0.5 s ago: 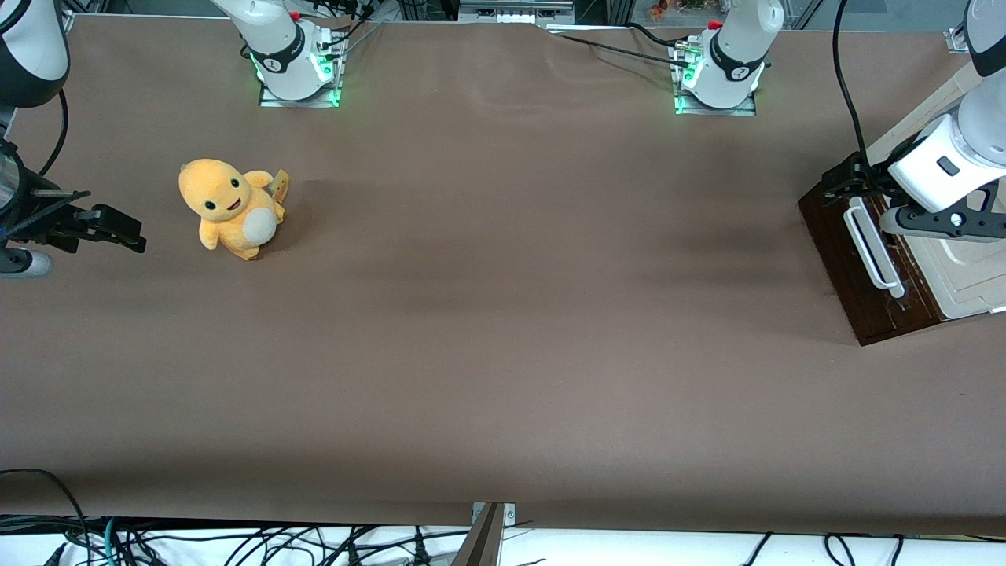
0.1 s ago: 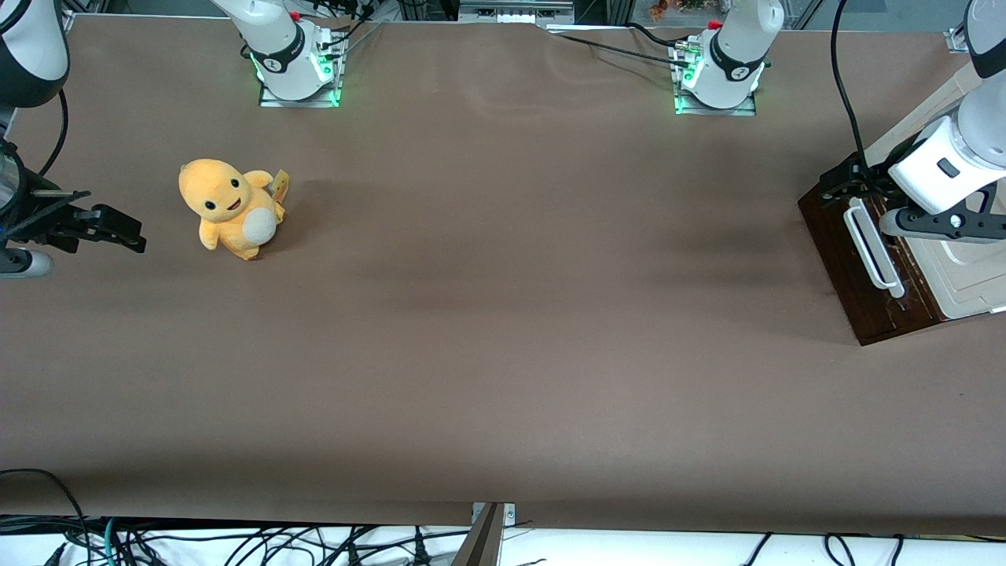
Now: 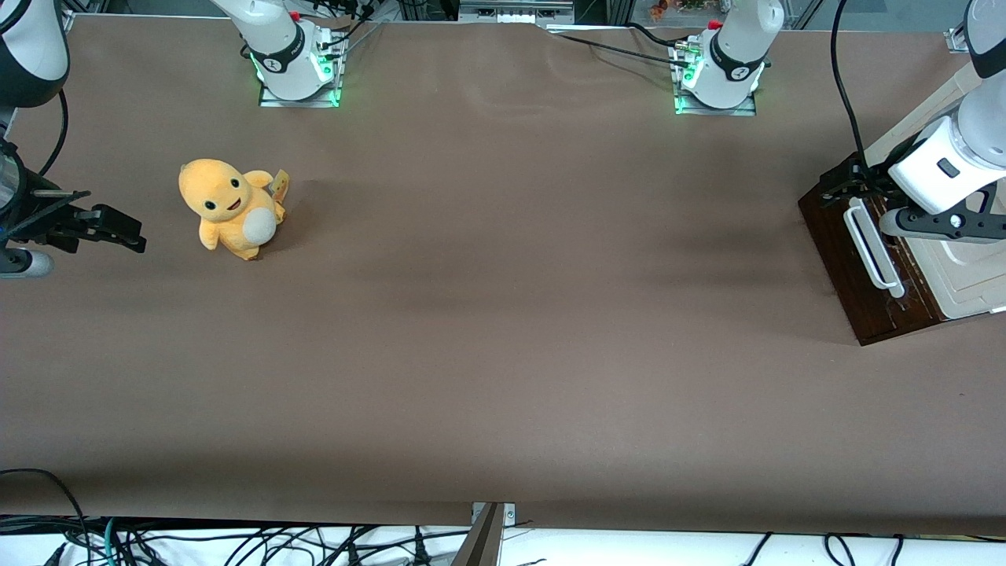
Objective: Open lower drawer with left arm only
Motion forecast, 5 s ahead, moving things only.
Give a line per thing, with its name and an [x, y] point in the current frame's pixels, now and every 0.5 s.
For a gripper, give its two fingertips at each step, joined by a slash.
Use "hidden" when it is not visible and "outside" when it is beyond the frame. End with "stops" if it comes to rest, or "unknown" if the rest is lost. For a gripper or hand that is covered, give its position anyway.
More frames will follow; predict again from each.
dark wooden drawer with white handle: [907, 247] [907, 247] [907, 247] [907, 247] [907, 247] [907, 247] [907, 247] [907, 247] [907, 247] [893, 249] [879, 251]
gripper: [822, 201]/[884, 207] [822, 201]/[884, 207] [821, 201]/[884, 207] [821, 201]/[883, 207] [804, 223]/[861, 218] [778, 270]/[829, 256] [814, 275]/[864, 262] [846, 266]/[888, 259] [867, 260]/[879, 258] [862, 261]/[873, 259] [840, 267]/[850, 265]

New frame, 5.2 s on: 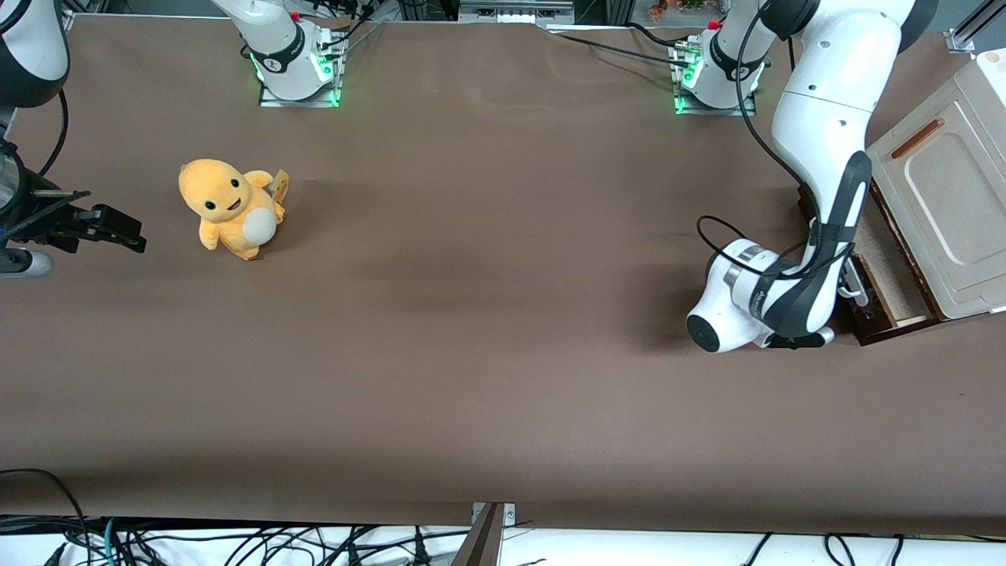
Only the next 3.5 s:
gripper: [832, 269]/[843, 267] [830, 269]/[840, 268] [823, 270]/[834, 268] [783, 284]/[828, 275] [767, 301]/[817, 281] [841, 287]/[896, 281] [862, 225]/[922, 225] [851, 213]/[910, 215]

